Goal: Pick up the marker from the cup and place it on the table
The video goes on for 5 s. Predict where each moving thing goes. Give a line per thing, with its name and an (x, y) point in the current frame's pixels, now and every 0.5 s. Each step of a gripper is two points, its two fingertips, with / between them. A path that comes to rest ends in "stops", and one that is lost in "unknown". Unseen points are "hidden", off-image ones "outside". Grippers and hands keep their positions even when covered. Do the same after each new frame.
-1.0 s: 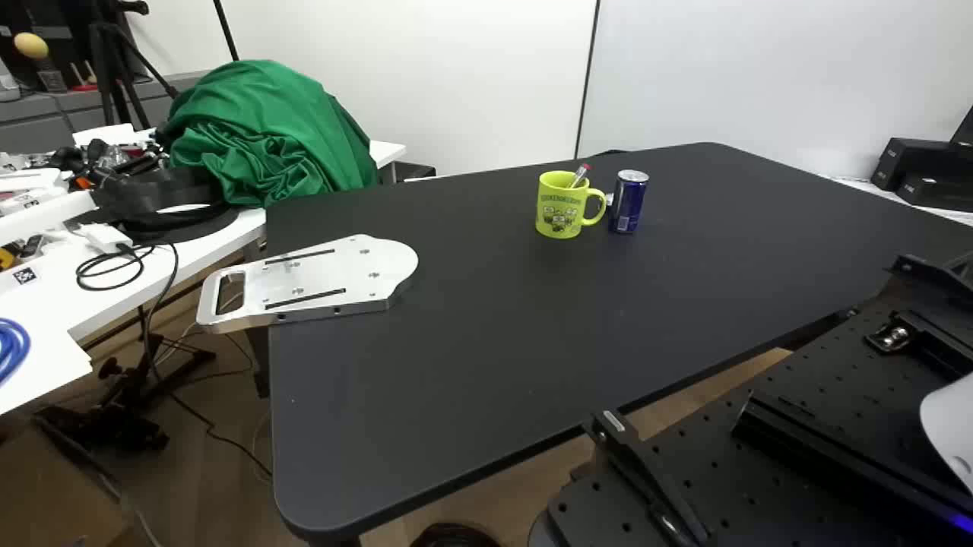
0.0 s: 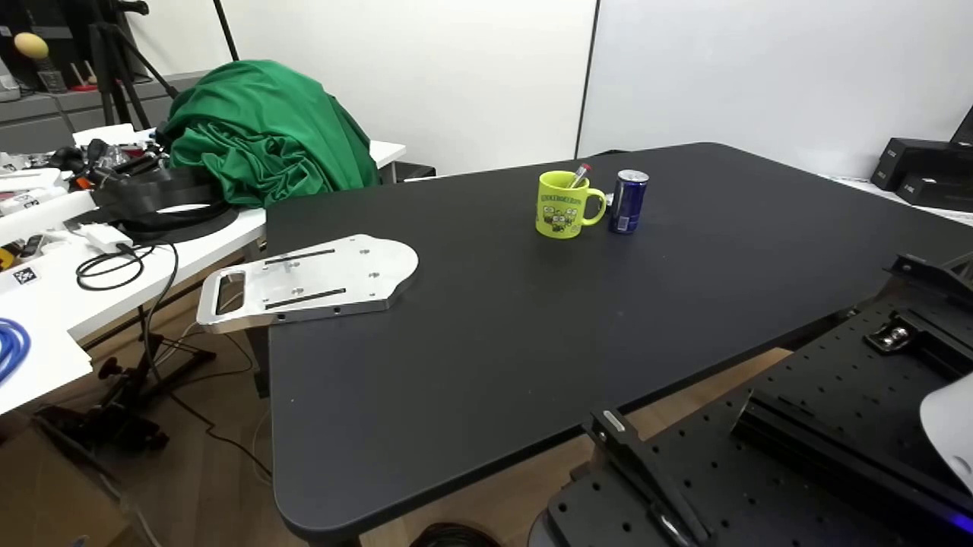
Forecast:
gripper: outside outside (606, 34)/(590, 29) (609, 79)/(597, 70) (596, 115)/(582, 104) (600, 136)/(586, 126) (595, 158)/(580, 150) (588, 163)/(573, 156) (589, 164)/(574, 157) (590, 172)/(577, 167) (583, 177)/(578, 176)

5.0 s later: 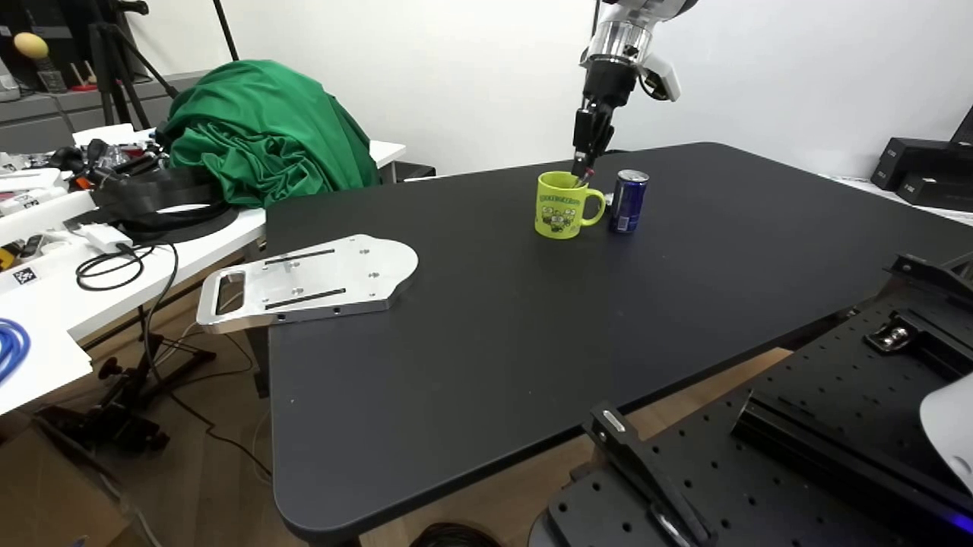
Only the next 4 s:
red-capped marker: (567, 199) (567, 197) (559, 161) (533, 119) (475, 97) (447, 128) (466, 200) (493, 246) (512, 263)
gripper: (583, 177)/(578, 176) (582, 176)/(578, 175) (575, 145)/(570, 143) (557, 78)/(553, 74) (491, 46)/(485, 43) (463, 103)/(456, 104) (480, 180)/(473, 184) (517, 242)/(511, 247) (536, 263)/(529, 270)

